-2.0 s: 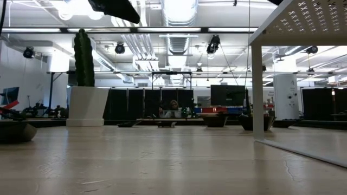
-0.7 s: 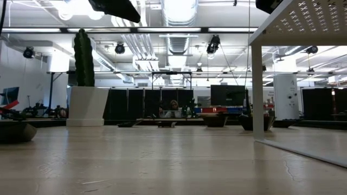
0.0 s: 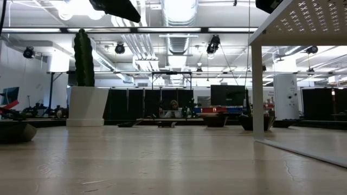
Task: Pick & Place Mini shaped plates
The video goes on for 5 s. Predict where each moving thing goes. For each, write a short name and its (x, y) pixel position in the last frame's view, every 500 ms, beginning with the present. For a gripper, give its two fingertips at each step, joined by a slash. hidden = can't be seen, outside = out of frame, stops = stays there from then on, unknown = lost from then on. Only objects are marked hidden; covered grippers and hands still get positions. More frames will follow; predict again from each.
robot's left gripper: (139, 20)/(139, 19) (133, 25)/(133, 24) (129, 29)/(129, 28) (128, 36)/(128, 35) (128, 35)/(128, 34) (130, 33)/(130, 32) (133, 29)/(134, 28) (136, 25)/(137, 23) stops
robot's right gripper: outside outside outside (230, 22)/(230, 22) (241, 61)/(241, 61) (260, 69)/(260, 69) (270, 74)/(270, 74) (267, 81)/(267, 81) (278, 90)/(281, 90) (280, 111)/(286, 111) (286, 118)/(292, 117)

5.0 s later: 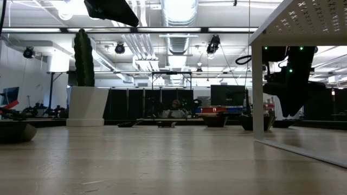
small black shaped plate: (285, 123) (285, 123) (285, 123) (288, 123) (291, 123) (288, 107) (285, 77) (285, 55) hidden hidden hidden
robot's left gripper: (137, 25)/(137, 23) (137, 25)/(137, 23) (137, 25)/(137, 23) (137, 25)/(137, 23) (137, 25)/(137, 23) (137, 25)/(137, 23) (137, 25)/(137, 23) (137, 27)/(138, 25) (139, 34)/(139, 32) (146, 28)/(147, 26) (146, 27)/(147, 26)
robot's right gripper: (286, 118)/(292, 117) (282, 121)/(288, 120) (289, 126)/(294, 124) (292, 124)/(292, 124) (296, 125)/(296, 125) (293, 109)/(293, 109) (282, 73)/(282, 73) (299, 38)/(299, 38) outside outside outside

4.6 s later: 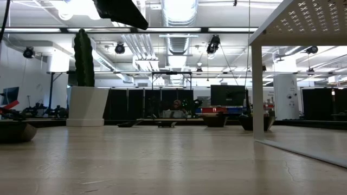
robot's left gripper: (146, 27)/(147, 26) (146, 27)/(147, 26) (146, 27)/(147, 26) (146, 27)/(147, 26) (146, 27)/(147, 26) (146, 27)/(147, 26) (146, 27)/(147, 26) (146, 28)/(147, 26) (126, 40)/(125, 39) (63, 76)/(58, 75) (39, 107)/(31, 107)

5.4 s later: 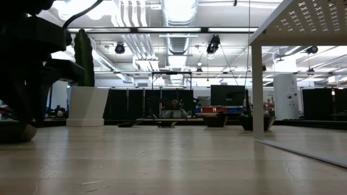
small black shaped plate: (13, 132) (10, 133) (10, 132) (12, 131) (99, 57) (160, 70) (193, 106) (205, 124) (205, 125) stops
robot's left gripper: (37, 120)/(28, 121) (34, 129)/(25, 130) (28, 134)/(18, 135) (28, 128)/(28, 128) (103, 61)/(103, 61) (163, 67)/(163, 67) (195, 103)/(195, 103) (207, 119)/(207, 119) (208, 121)/(207, 121) (207, 111)/(206, 112) (194, 64)/(193, 64)

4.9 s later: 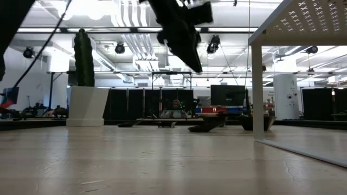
small black shaped plate: (205, 127) (205, 127) (205, 127) (205, 127) (205, 127) (205, 127) (205, 127) (203, 113) (201, 95) (210, 59) hidden
robot's left gripper: (199, 73)/(198, 73) (157, 34)/(157, 33) (119, 31)/(118, 30) (113, 32)/(112, 32) (108, 32)/(107, 31) stops
robot's right gripper: outside (255, 9)/(255, 9) (223, 37)/(223, 37) (210, 75)/(210, 75) (202, 92)/(202, 92) (204, 117)/(207, 117) (205, 123)/(208, 123) (210, 126)/(212, 126) (211, 121)/(211, 121) (214, 60)/(214, 60) (276, 4)/(276, 4)

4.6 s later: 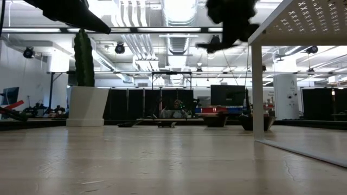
robot's left gripper: (109, 30)/(107, 29) (109, 30)/(108, 29) (115, 16)/(115, 16) (117, 12)/(116, 11) (117, 12)/(116, 11) (117, 12)/(116, 11) (117, 12)/(116, 11) (118, 10)/(117, 9) (122, 6)/(122, 4) (123, 14)/(124, 13) (123, 16)/(124, 15)
robot's right gripper: (223, 48)/(223, 48) outside outside outside outside outside outside outside (289, 4)/(290, 6) (259, 41)/(261, 42) (273, 76)/(274, 76)

